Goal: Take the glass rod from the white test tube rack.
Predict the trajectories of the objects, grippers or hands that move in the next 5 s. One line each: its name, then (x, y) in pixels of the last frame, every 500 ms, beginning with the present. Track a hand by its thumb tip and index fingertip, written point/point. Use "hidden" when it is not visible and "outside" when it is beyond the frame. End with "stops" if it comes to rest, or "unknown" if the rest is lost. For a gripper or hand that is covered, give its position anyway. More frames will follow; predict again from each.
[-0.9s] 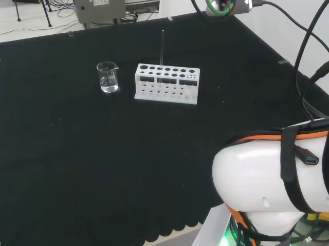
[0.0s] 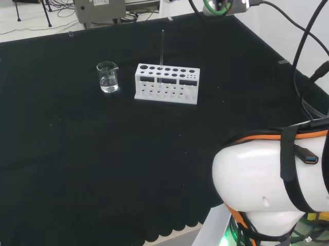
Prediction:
white robot hand: outside outside outside outside outside outside (154, 3)/(149, 1) (156, 6)/(150, 4) (156, 10)/(150, 7) (159, 19)/(154, 16) (160, 26)/(155, 23)

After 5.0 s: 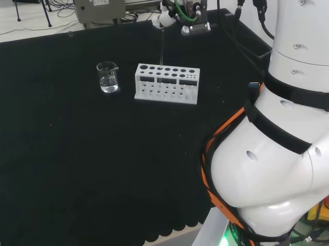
thin glass rod: (161, 58) (161, 58) (161, 58) (161, 58) (160, 58) (158, 58) (158, 58) (159, 56) (160, 47) (161, 38) (162, 31)
white robot hand: (160, 26)/(155, 23) (158, 31)/(152, 28) (156, 36)/(150, 33) (154, 40)/(149, 38) (156, 44)/(151, 41) (158, 44)/(153, 41) (158, 43)/(152, 40) (158, 37)/(153, 36) (159, 29)/(153, 26) (159, 21)/(153, 17) (159, 15)/(153, 9)

